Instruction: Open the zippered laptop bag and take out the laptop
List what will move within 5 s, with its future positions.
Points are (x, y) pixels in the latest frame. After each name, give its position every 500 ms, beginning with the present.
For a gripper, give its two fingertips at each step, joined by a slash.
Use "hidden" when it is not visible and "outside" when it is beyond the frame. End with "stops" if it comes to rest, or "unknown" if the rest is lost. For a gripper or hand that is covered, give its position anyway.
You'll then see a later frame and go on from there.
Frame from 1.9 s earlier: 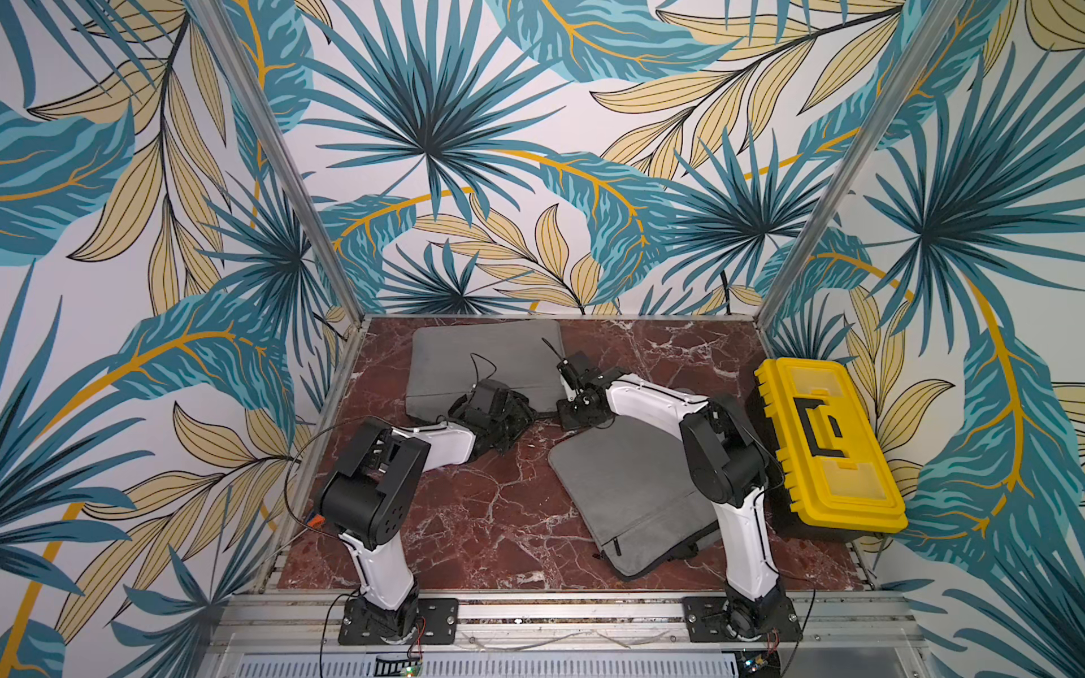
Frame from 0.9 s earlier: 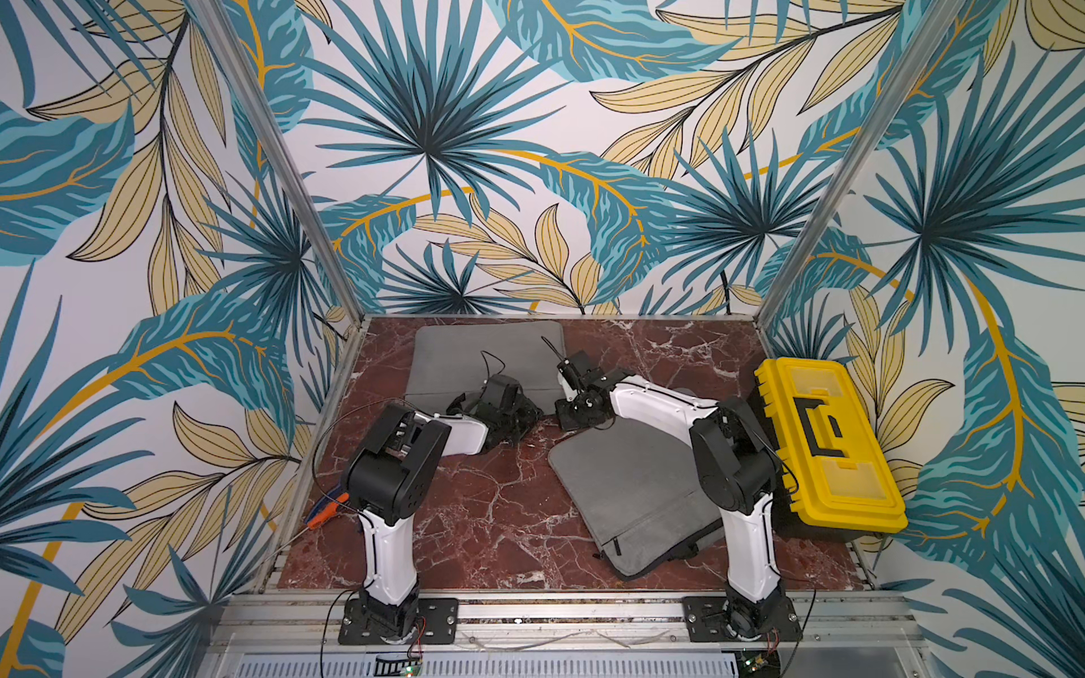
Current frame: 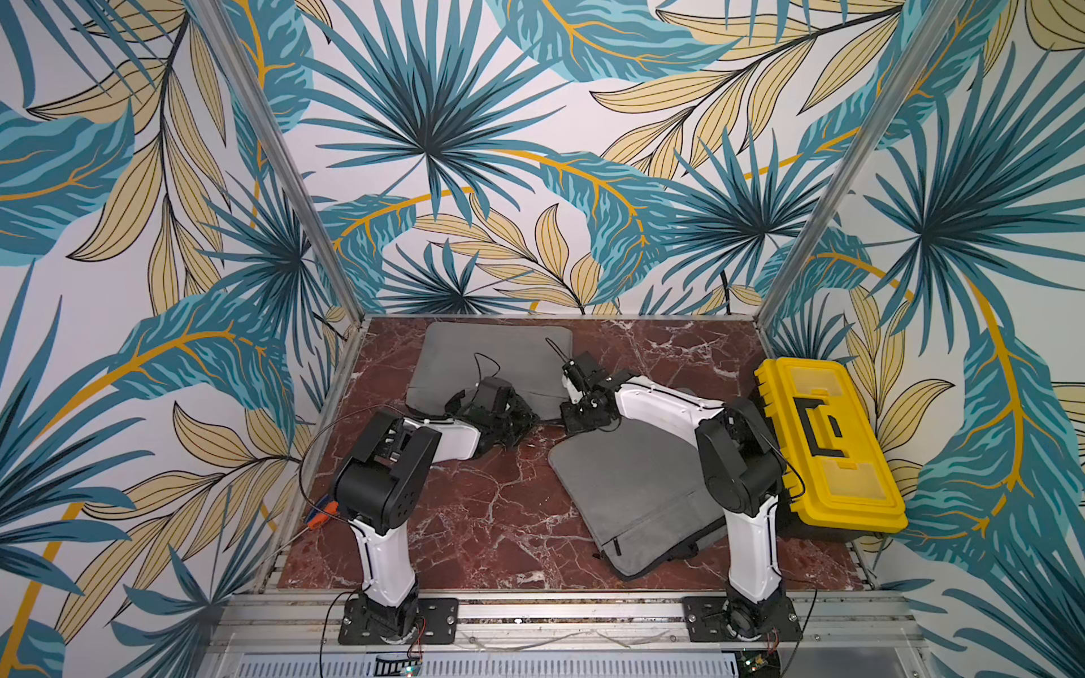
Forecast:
robot's left gripper: (536, 418)/(536, 417) (535, 417)/(535, 417) (533, 420)/(533, 419) (532, 421)/(532, 420) (531, 422)/(532, 421) (515, 424)/(529, 405) (469, 421)/(483, 394) (456, 424)/(469, 396) (454, 425)/(466, 396) (456, 428)/(469, 400) (472, 424)/(482, 399)
robot's right gripper: (571, 425)/(571, 425) (574, 423)/(574, 423) (575, 419)/(575, 419) (578, 411)/(578, 411) (577, 410)/(578, 409) (581, 398)/(595, 395) (543, 400)/(560, 389) (513, 422)/(535, 400) (517, 420)/(530, 404) (519, 402)/(519, 401) (514, 402)/(514, 402)

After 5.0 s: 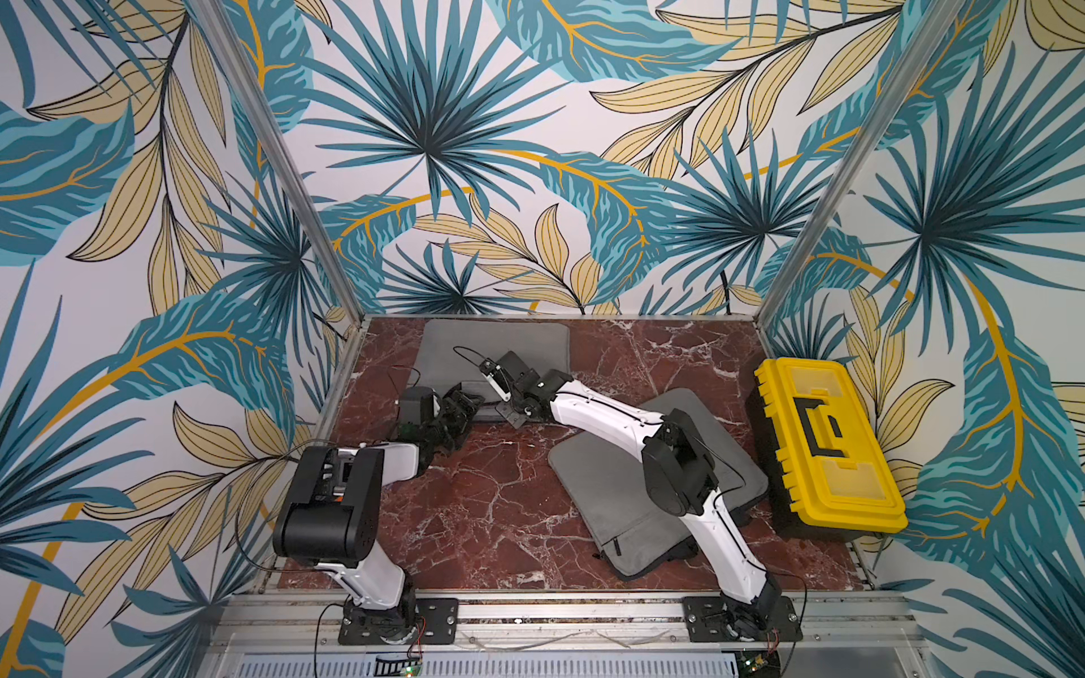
robot's left gripper: (472, 424)/(482, 399) (475, 402)/(480, 386) (476, 378)/(476, 377) (472, 371)/(472, 370) (468, 363)/(468, 362) (461, 377)/(463, 357) (454, 423)/(461, 394) (468, 419)/(476, 402) (473, 417)/(477, 404) (476, 405)/(479, 392) (480, 396)/(483, 383)
robot's right gripper: (514, 402)/(514, 402) (510, 400)/(510, 400) (500, 408)/(527, 383) (508, 406)/(538, 379) (505, 392)/(531, 369) (513, 370)/(517, 367) (511, 363)/(514, 361) (509, 367)/(512, 365) stops

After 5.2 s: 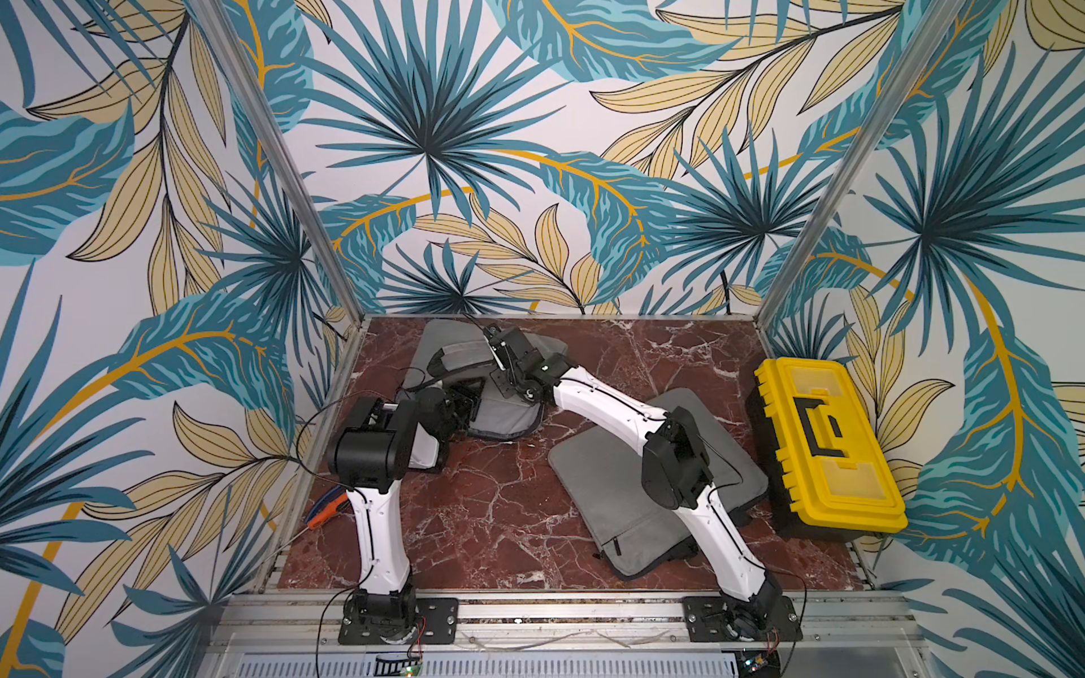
silver laptop: (483, 386) (483, 385) (483, 383) (483, 385) (480, 383) (469, 399) (458, 416) (445, 435) (437, 451) stops
robot's left gripper: (481, 393)/(484, 380) (484, 380)/(486, 369) (489, 370)/(490, 362) (486, 369)/(487, 366) (473, 388)/(473, 385) (462, 407)/(463, 403) (451, 425)/(452, 421) (438, 447)/(439, 444) (434, 461)/(435, 457) stops
robot's right gripper: (504, 370)/(508, 367) (505, 369)/(508, 367) (504, 368)/(507, 367) (503, 370)/(506, 369) (506, 364)/(509, 363) (512, 366)/(514, 364) (496, 372)/(507, 362) (487, 388)/(515, 371) (504, 381)/(539, 376) (541, 364)/(570, 375) (525, 356)/(551, 369)

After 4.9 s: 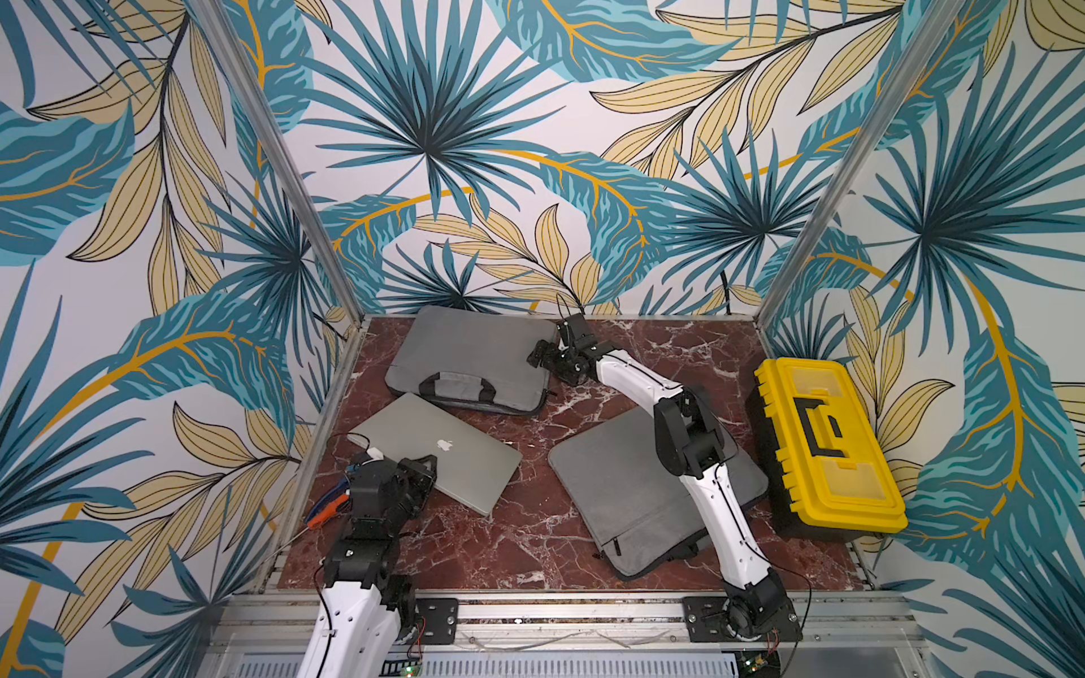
grey laptop bag with black handles: (473, 359) (455, 358) stops
robot's left gripper: (432, 461)/(434, 457) (428, 462)/(430, 458) (422, 471)/(422, 467) (421, 479)/(421, 471) (420, 488)/(420, 476) (420, 494)/(420, 480) (429, 477)/(430, 463) (437, 477)/(439, 462) (441, 482)/(443, 466) (450, 478)/(452, 462) (457, 478)/(459, 460)
robot's right gripper: (528, 359)/(555, 372) (504, 353)/(528, 367) (510, 361)/(536, 373) (523, 356)/(553, 364) (532, 356)/(564, 361) (533, 356)/(565, 361) stops

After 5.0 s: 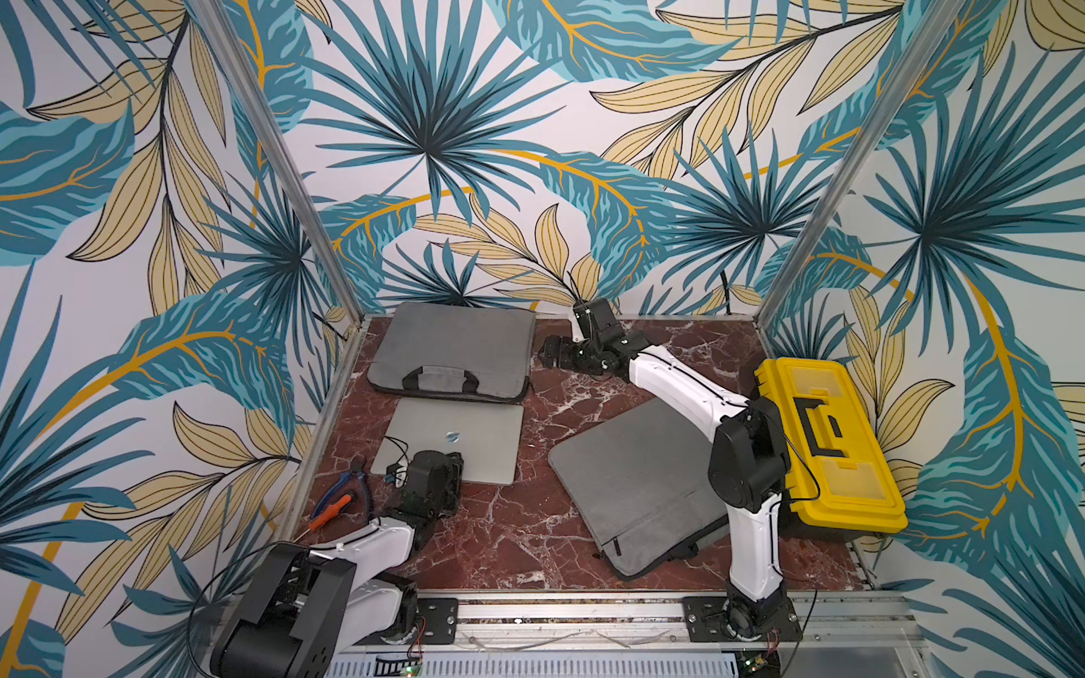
grey laptop bag with front pocket: (656, 480) (656, 480) (656, 480) (656, 480) (656, 480) (656, 480) (654, 478) (632, 443) (612, 415) (604, 417) (602, 417)
robot's left gripper: (457, 478)/(459, 460) (460, 483)/(461, 461) (456, 503)/(457, 472) (439, 482)/(454, 446) (526, 410)/(559, 403) (569, 427)/(597, 434) (566, 440)/(583, 445) (558, 441)/(559, 442) (546, 445)/(548, 445) stops
robot's right gripper: (540, 355)/(573, 359) (548, 363)/(583, 366) (571, 383)/(609, 385) (620, 410)/(662, 414) (661, 444)/(705, 457) (674, 472)/(717, 491) (663, 469)/(704, 489) (642, 421)/(680, 435) (612, 378)/(645, 387) (638, 406)/(672, 413) (646, 472)/(671, 479)

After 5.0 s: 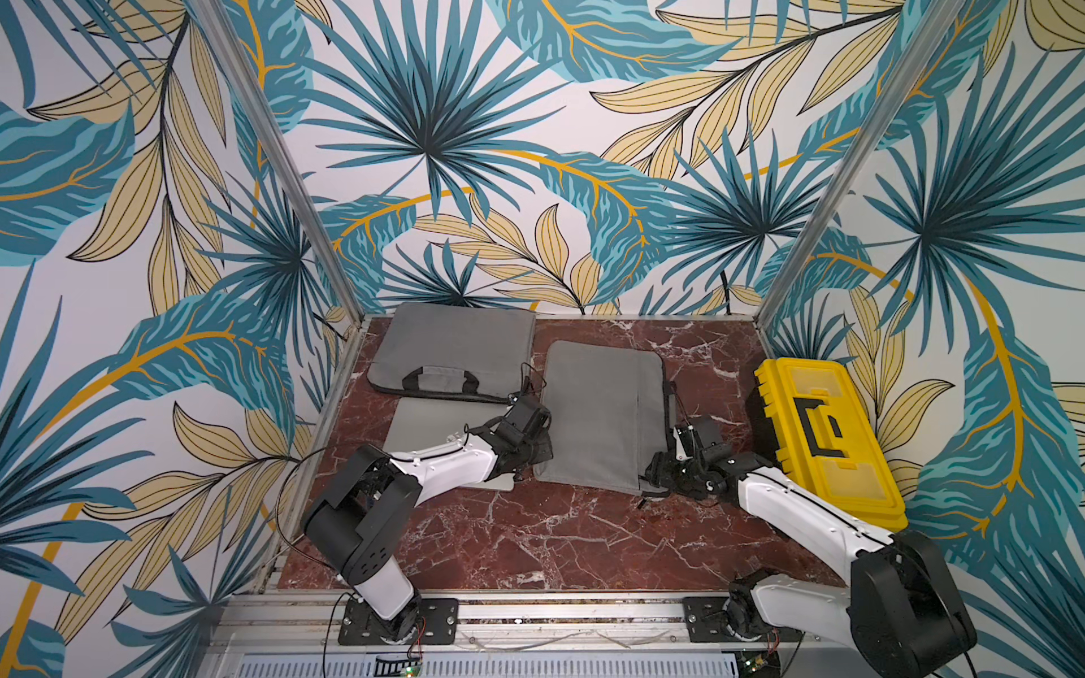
grey laptop bag with front pocket: (602, 417) (599, 415) (598, 415) (598, 415) (598, 415) (598, 415) (598, 414) (598, 413) (600, 410) (610, 399) (612, 395)
robot's left gripper: (539, 446)/(541, 445) (527, 450)/(550, 445) (524, 460)/(545, 457) (527, 461)/(541, 458) (529, 461)/(537, 459) (531, 460)/(535, 459) (532, 460)/(534, 459) (534, 459)/(535, 459) (531, 455)/(532, 455) (534, 419)/(535, 419) (518, 392)/(538, 389)
robot's right gripper: (646, 472)/(671, 479) (637, 474)/(658, 480) (641, 472)/(663, 479) (627, 493)/(643, 499) (624, 493)/(635, 498) (624, 497)/(633, 500) (633, 503)/(639, 505) (652, 501)/(652, 501) (666, 494)/(666, 494) (650, 493)/(650, 493) (635, 484)/(635, 484)

